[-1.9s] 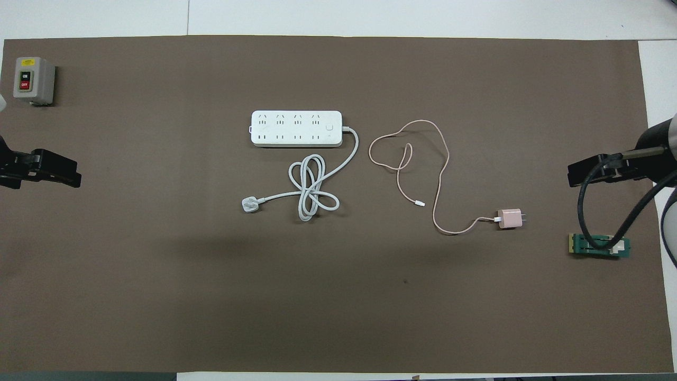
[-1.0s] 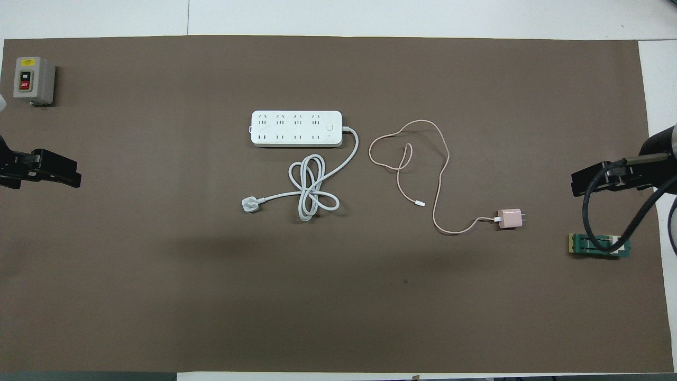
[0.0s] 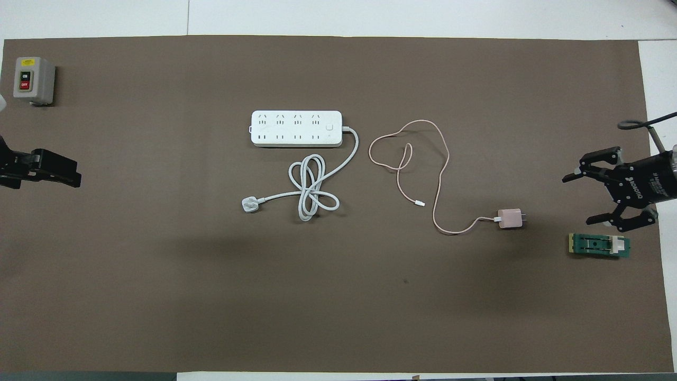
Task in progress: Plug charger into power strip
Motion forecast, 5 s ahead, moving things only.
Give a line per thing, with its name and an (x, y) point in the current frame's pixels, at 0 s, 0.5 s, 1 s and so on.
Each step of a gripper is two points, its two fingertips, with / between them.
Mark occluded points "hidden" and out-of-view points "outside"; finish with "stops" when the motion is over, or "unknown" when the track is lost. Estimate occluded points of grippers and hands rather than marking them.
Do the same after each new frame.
pink charger with cable: (510, 218) (510, 218) (510, 218) (510, 218) (510, 218) (509, 219) (508, 218) (469, 183) (367, 157) (279, 161) (270, 149)
robot's left gripper: (74, 181)/(17, 183) (72, 178)/(15, 180) (58, 164)/(5, 172) (110, 156)/(75, 168) (128, 151)/(109, 163) (155, 139)/(152, 154) (177, 137)/(181, 153) (183, 133)/(190, 150) (201, 128)/(210, 142) (235, 135)/(242, 148) (243, 145)/(250, 156)
robot's right gripper: (587, 219)/(564, 181) (538, 220)/(526, 182) (527, 230)/(513, 194) (523, 239)/(509, 204) (523, 241)/(509, 206) (514, 228)/(508, 210) (513, 226)/(507, 208) (475, 191)/(468, 171) (374, 168)/(371, 145) (283, 174)/(282, 150) (277, 162)/(277, 139)

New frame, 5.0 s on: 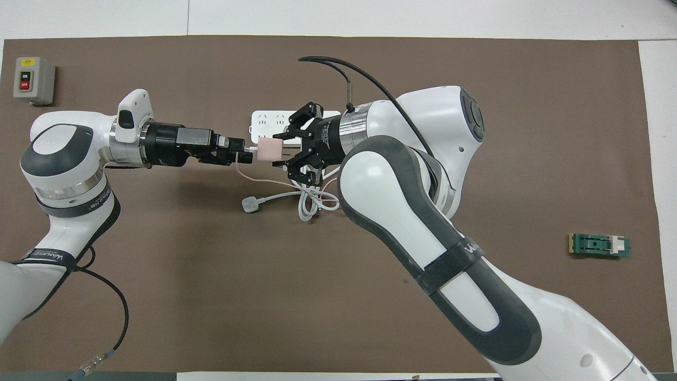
pink charger with cable: (270, 149) (268, 148) (267, 148) (264, 146) (235, 146) (212, 147) (217, 134) (239, 122) (245, 125) hidden hidden
robot's left gripper: (243, 145)/(250, 156) (258, 145)/(265, 155) (267, 148)/(270, 153) (267, 148)/(269, 151) (233, 152)/(233, 153) (204, 163)/(201, 161) (216, 138)/(210, 132) (238, 129)/(234, 119) (239, 133)/(236, 122) (247, 126)/(246, 114) (251, 135)/(250, 123)
robot's right gripper: (277, 162)/(277, 139) (274, 161)/(275, 138) (274, 161)/(275, 138) (273, 161)/(274, 136) (300, 151)/(303, 104) (405, 145)/(393, 93) (526, 160)/(481, 137) (596, 165)/(538, 165) (625, 176)/(564, 180) (623, 170)/(563, 173) (625, 170)/(564, 173)

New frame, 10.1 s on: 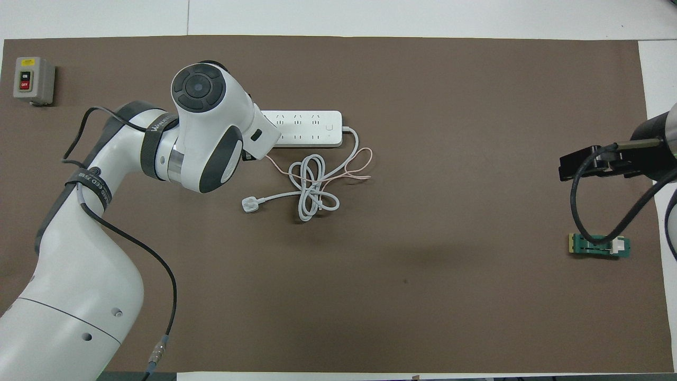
robot's left gripper: (257, 141)/(255, 129) (257, 141)/(256, 130) (257, 140)/(255, 129) (257, 140)/(257, 129) (257, 140)/(258, 129) (257, 140)/(258, 128) (251, 129)/(245, 88) (210, 132)/(189, 89) (113, 140)/(70, 110) (85, 139)/(30, 139) (67, 161)/(10, 168)

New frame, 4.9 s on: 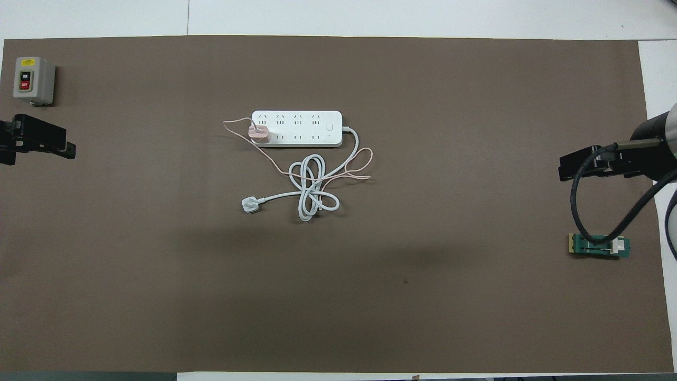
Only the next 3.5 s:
robot's left gripper: (68, 152)/(11, 158) (57, 162)/outside (48, 168)/outside (44, 171)/outside (48, 171)/outside (63, 170)/(5, 178) (68, 167)/(10, 174) (72, 164)/(14, 171)

